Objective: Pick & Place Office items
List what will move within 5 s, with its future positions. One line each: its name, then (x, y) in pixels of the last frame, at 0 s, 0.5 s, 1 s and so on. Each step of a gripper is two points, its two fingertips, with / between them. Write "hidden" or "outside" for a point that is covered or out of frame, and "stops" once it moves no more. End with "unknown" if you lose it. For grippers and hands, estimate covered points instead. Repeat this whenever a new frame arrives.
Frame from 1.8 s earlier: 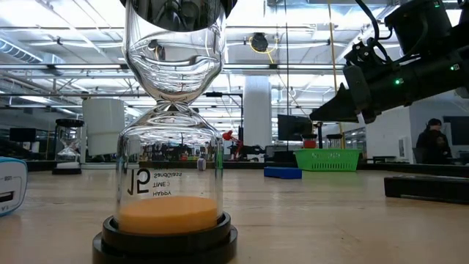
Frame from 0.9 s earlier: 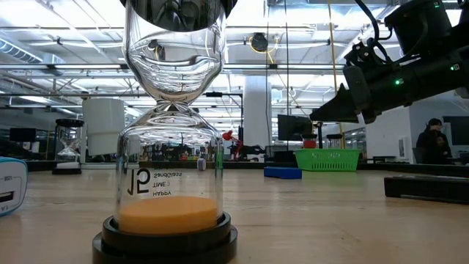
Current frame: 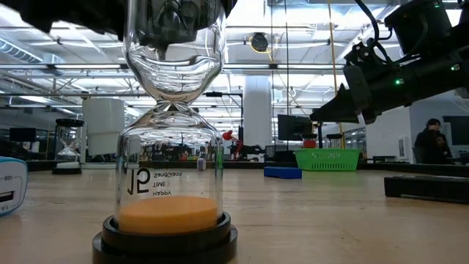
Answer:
orange sand hourglass: (171, 114) (171, 114) (171, 114) (171, 114) (170, 114) (164, 115) (160, 117) (215, 82) (286, 80) (329, 130) (339, 149)
robot's left gripper: (201, 32)/(201, 30) (191, 99)/(191, 99) (194, 105)/(194, 105) (194, 116)/(193, 116) stops
robot's right gripper: (311, 117)/(311, 117) (295, 92)/(295, 92) (281, 38)/(277, 51) outside outside/(193, 19) outside/(144, 26) outside/(130, 44) outside/(150, 30) (285, 44)/(284, 54) (321, 115)/(327, 118) (327, 134)/(335, 136)

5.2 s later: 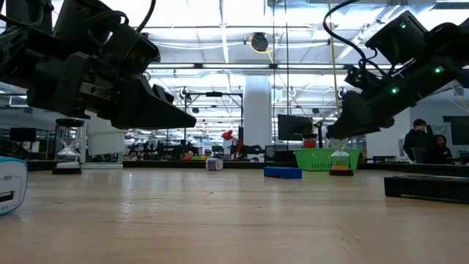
orange sand hourglass: (340, 150) (340, 150) (340, 150) (340, 150) (340, 150) (334, 143) (325, 131) (323, 136) (323, 144) (323, 148) (323, 149)
robot's right gripper: (326, 134)/(337, 136) (316, 100)/(329, 103) (338, 113)/(339, 113) (332, 112)/(338, 113) (329, 128)/(340, 130) (333, 142)/(339, 141) (316, 111)/(326, 113) (317, 119)/(327, 119) (315, 137)/(325, 136) (316, 143)/(325, 142) (313, 140)/(324, 138)

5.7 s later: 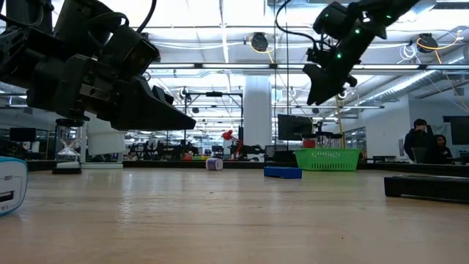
robot's left gripper: (193, 121)/(191, 121) (197, 124)/(196, 123) (194, 143)/(194, 142) (199, 140)/(198, 140) (202, 140)/(202, 140) (199, 149)/(199, 148) stops
robot's right gripper: (308, 103)/(315, 103) (300, 103)/(300, 103) (280, 68)/(280, 68) (277, 110)/(278, 110) (277, 104)/(278, 105) (258, 117)/(260, 117) (277, 147)/(287, 148) (275, 175)/(290, 173) (283, 182)/(289, 178) (294, 176)/(303, 170) (294, 170)/(300, 170)

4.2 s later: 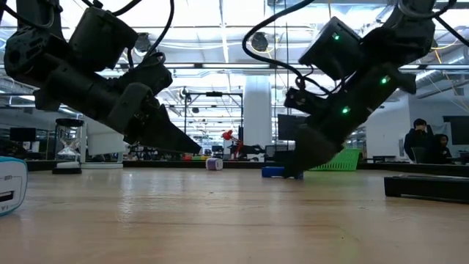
blue rectangular box: (282, 172) (284, 172) (284, 172) (284, 172) (282, 168) (277, 145) (271, 122) (268, 111) (267, 109) (267, 106) (267, 98)
robot's left gripper: (199, 149)/(199, 149) (199, 149)/(199, 149) (204, 147)/(205, 146) (216, 149)/(218, 147) (216, 149)/(222, 144) (228, 136)/(233, 124) (240, 116)/(245, 93) (254, 109)/(262, 87) (258, 108)/(265, 85) (278, 102)/(280, 94) (276, 106)/(277, 100)
robot's right gripper: (284, 176)/(291, 169) (294, 174)/(302, 171) (295, 171)/(299, 170) (294, 171)/(300, 170) (290, 180)/(295, 178) (289, 169)/(291, 164) (271, 120)/(273, 113) (269, 114)/(271, 108) (268, 108)/(270, 102) (269, 109)/(271, 103) (276, 112)/(282, 100)

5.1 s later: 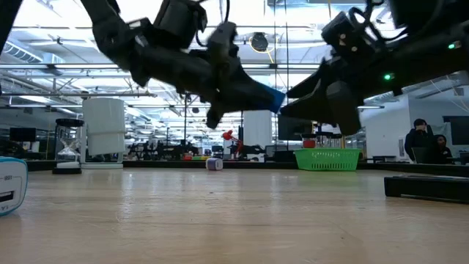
robot's left gripper: (271, 103)/(273, 99) (119, 58)/(114, 50) outside outside outside outside outside outside outside (194, 67)/(194, 66) (206, 95)/(207, 93)
robot's right gripper: (281, 111)/(288, 96) (287, 105)/(289, 97) (285, 105)/(287, 99) (285, 105)/(287, 99) (285, 105)/(286, 99) (285, 105)/(287, 99) (284, 105)/(285, 99) (284, 105)/(285, 99) (282, 106)/(284, 101) (281, 115)/(283, 111) (280, 118)/(282, 114)

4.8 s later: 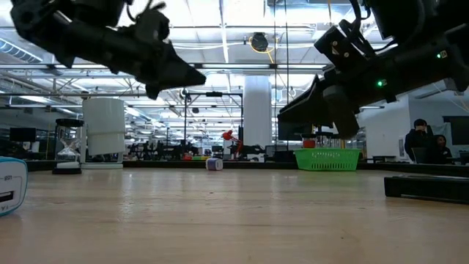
purple and white USB charger: (214, 164) (214, 164) (214, 164) (214, 164) (214, 164) (214, 164) (214, 164) (219, 164) (223, 164) (222, 163) (221, 158)
robot's left gripper: (206, 79)/(206, 78) (202, 98)/(210, 93) (202, 118)/(221, 111) (214, 138)/(239, 136) (206, 158)/(231, 157) (196, 164)/(220, 166) (209, 158)/(229, 159) (215, 161)/(232, 163) (218, 165)/(228, 167) (213, 164)/(222, 168) (212, 161)/(219, 167)
robot's right gripper: (279, 117)/(281, 113) (280, 119)/(282, 115) (281, 121)/(283, 117) (282, 126)/(284, 122) (282, 129)/(284, 125) (282, 129)/(284, 125) (282, 129)/(284, 125) (282, 129)/(284, 125) (282, 129)/(284, 125) (284, 131)/(285, 128) (297, 143)/(301, 145)

